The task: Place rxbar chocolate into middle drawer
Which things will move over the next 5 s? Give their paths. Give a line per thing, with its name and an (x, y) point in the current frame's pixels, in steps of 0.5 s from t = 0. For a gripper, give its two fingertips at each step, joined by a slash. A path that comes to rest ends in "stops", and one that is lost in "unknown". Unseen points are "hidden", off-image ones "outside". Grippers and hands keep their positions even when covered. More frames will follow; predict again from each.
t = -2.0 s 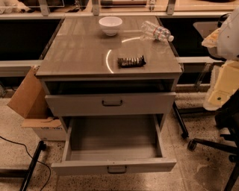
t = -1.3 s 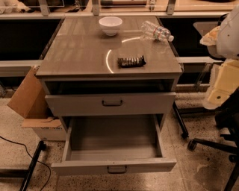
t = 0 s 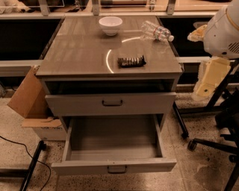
robot gripper: (196, 98)/(188, 38) (192, 96)/(183, 38) (176, 88)/(165, 35) (162, 80)/(151, 32) (156, 77)/(150, 34) (151, 73)/(148, 35) (146, 72)/(146, 38) (140, 69)/(145, 40) (133, 69)/(141, 42) (131, 67)/(137, 47) (128, 66)/(132, 52)

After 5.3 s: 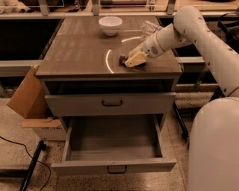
black rxbar chocolate bar: (133, 61) (133, 60) (134, 56) (133, 52) (134, 52) (137, 63) (139, 82) (138, 97) (132, 114) (128, 124) (123, 133)
robot gripper: (127, 65)/(129, 56) (127, 63)/(129, 54) (128, 59)/(130, 50) (127, 55)/(129, 45) (127, 56)/(129, 45) (129, 68)/(131, 56) (131, 87)/(133, 75) (130, 101)/(132, 90) (125, 118)/(128, 107) (121, 126)/(124, 117) (117, 135)/(120, 127)

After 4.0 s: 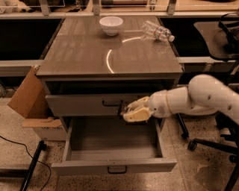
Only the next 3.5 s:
black rxbar chocolate bar: (132, 114) (128, 124) (123, 133) (120, 140) (122, 140) (123, 140) (126, 139) (129, 141)
robot gripper: (125, 118)/(128, 107) (121, 126)/(124, 117) (117, 135)/(120, 127) (115, 142)/(118, 134) (116, 142)/(120, 134) (118, 142)/(122, 134) (120, 140)/(125, 132) (124, 139)/(131, 130)

